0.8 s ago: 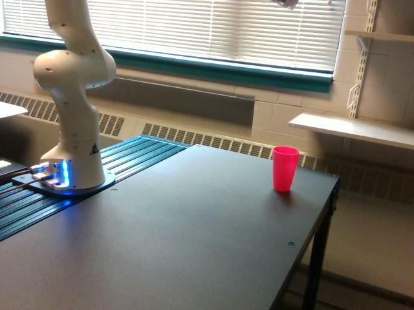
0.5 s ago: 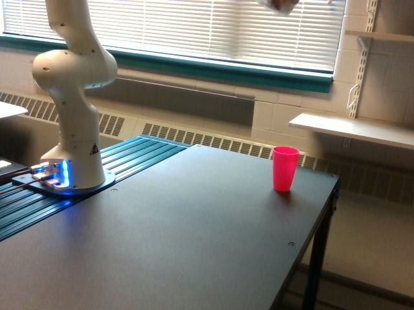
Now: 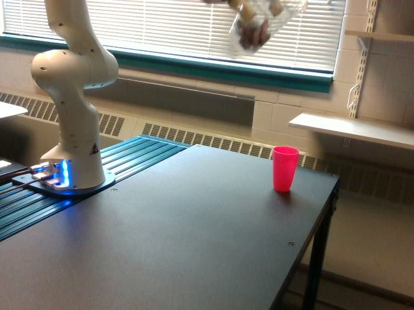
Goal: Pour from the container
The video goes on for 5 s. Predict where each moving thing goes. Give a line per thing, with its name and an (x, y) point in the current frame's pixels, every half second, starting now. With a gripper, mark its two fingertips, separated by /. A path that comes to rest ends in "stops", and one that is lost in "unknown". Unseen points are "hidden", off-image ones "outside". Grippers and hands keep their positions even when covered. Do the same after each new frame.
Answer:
clear plastic cup: (265, 19) (261, 43) (257, 67) (248, 85) (237, 99) (242, 108) (252, 112) (257, 120) (261, 128) (264, 124) (262, 124)
small wrapped candies: (253, 35) (248, 56) (243, 77) (235, 93) (227, 104) (233, 112) (242, 116) (247, 123) (250, 129) (254, 125) (252, 125)
gripper: (267, 16)/(270, 15) (258, 52)/(260, 51) (260, 71)/(262, 70) (249, 87)/(251, 86) (237, 101)/(238, 101) (241, 112)/(243, 112) (252, 112)/(253, 112) (253, 125)/(255, 125) (260, 129)/(262, 129) (262, 125)/(264, 125) (259, 125)/(261, 125)

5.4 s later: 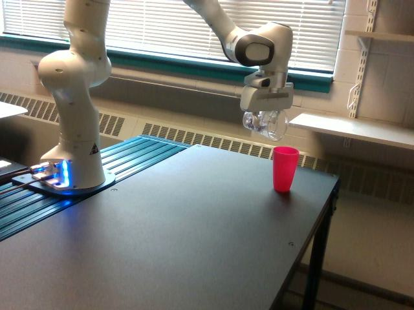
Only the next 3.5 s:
clear plastic cup: (266, 123) (272, 126) (274, 127) (274, 127) (274, 126) (275, 126) (273, 127) (272, 128)
small wrapped candies: (256, 124) (261, 126) (265, 128) (267, 130) (269, 132) (277, 137) hidden hidden
gripper: (263, 123)/(265, 123) (268, 127)/(270, 127) (271, 127)/(273, 127) (270, 127)/(272, 127) (271, 126)/(273, 126) (271, 124)/(273, 124) (269, 126)/(271, 126) (268, 128)/(270, 128)

